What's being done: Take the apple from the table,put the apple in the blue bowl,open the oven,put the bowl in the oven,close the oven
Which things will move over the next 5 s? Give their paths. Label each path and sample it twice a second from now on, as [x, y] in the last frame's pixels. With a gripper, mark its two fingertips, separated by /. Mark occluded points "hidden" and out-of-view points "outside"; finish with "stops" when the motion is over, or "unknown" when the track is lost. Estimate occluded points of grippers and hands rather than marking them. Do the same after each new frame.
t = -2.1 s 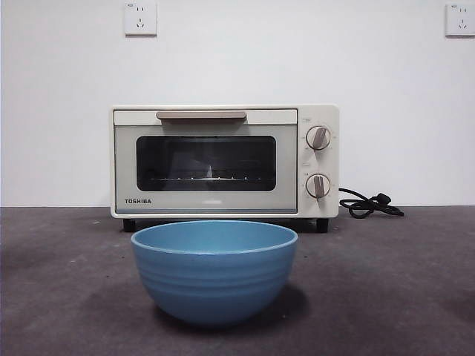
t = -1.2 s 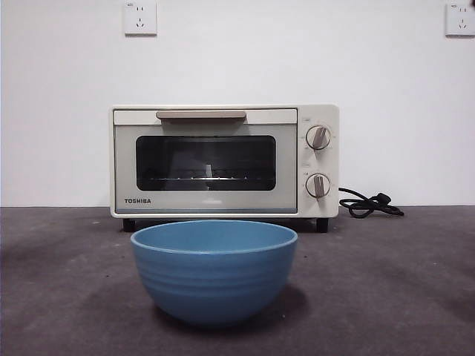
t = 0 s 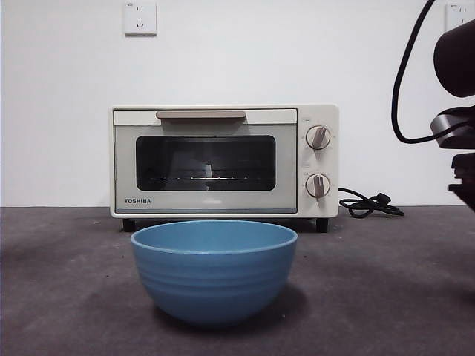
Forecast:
red apple: hidden [409, 94] [310, 147] [214, 210] [218, 227] [219, 232] [206, 255] stops
oven door with glass window: [206, 161] [206, 161] [206, 161] [206, 161] [206, 161] [206, 161] [206, 161] [206, 161] [205, 161] [203, 162] [200, 170]
left gripper: outside outside outside outside outside outside [46, 98]/[51, 93] [185, 70]/[188, 66] [196, 105]/[200, 102] [191, 120]/[196, 117] [195, 146]/[200, 143]
right gripper: outside [358, 106]/[444, 104] [258, 157]/[347, 156] [160, 223]/[251, 218] [164, 248]/[254, 234] [164, 251]/[257, 238] [194, 129]/[290, 147] [405, 33]/[474, 44] outside outside outside

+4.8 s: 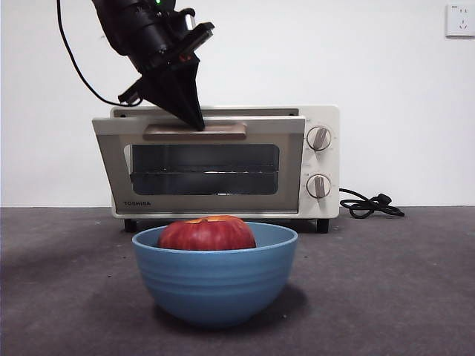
red apple: [206, 255] [206, 255] [206, 255] [206, 255] [206, 255] [212, 247] [204, 158] [195, 128] [234, 139] [249, 150] [244, 153]
blue bowl: [215, 272] [215, 272] [215, 272] [215, 272] [215, 272] [218, 264] [206, 171] [193, 139] [232, 149] [246, 159] [242, 163]
oven door with glass window: [201, 165] [197, 181] [193, 221] stops
left gripper: [200, 131]/[204, 128] [187, 172]/[193, 169] [165, 216]/[170, 212] [113, 107]/[119, 102] [82, 42]/[89, 37] outside outside outside outside outside outside
right gripper: outside outside outside outside [297, 185]/[349, 210] [280, 233]/[317, 244] [262, 161]/[270, 165] [233, 137]/[237, 141] [268, 145]/[271, 148] [280, 155]/[283, 158] [271, 153]/[289, 164]

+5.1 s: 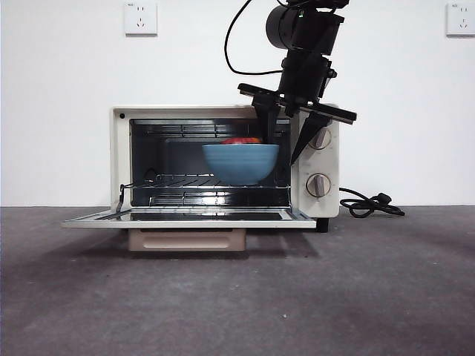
red apple: [241, 154] [241, 154] [241, 154] [241, 154] [241, 154] [241, 154] [241, 154] [241, 154] [241, 150] [241, 142] hidden
blue bowl: [240, 164] [240, 164] [240, 164] [240, 164] [240, 164] [240, 164] [240, 164] [240, 164] [241, 159] [241, 154] [239, 159]
oven door with glass window: [193, 220] [193, 220] [193, 220] [193, 220] [193, 220] [193, 220] [193, 220] [193, 220] [193, 209] [200, 174] [206, 161]
left gripper: outside outside outside [19, 77]/[28, 72] [36, 182]/[43, 177] [49, 224]/[55, 219] [56, 240]/[61, 235] [60, 238]/[64, 235] [73, 226]/[76, 222] [100, 160]/[103, 158] [120, 91]/[122, 89]
right gripper: [267, 151]/[291, 165] [266, 139]/[290, 149] [279, 95]/[295, 102] [303, 44]/[306, 45] outside outside outside outside outside outside outside

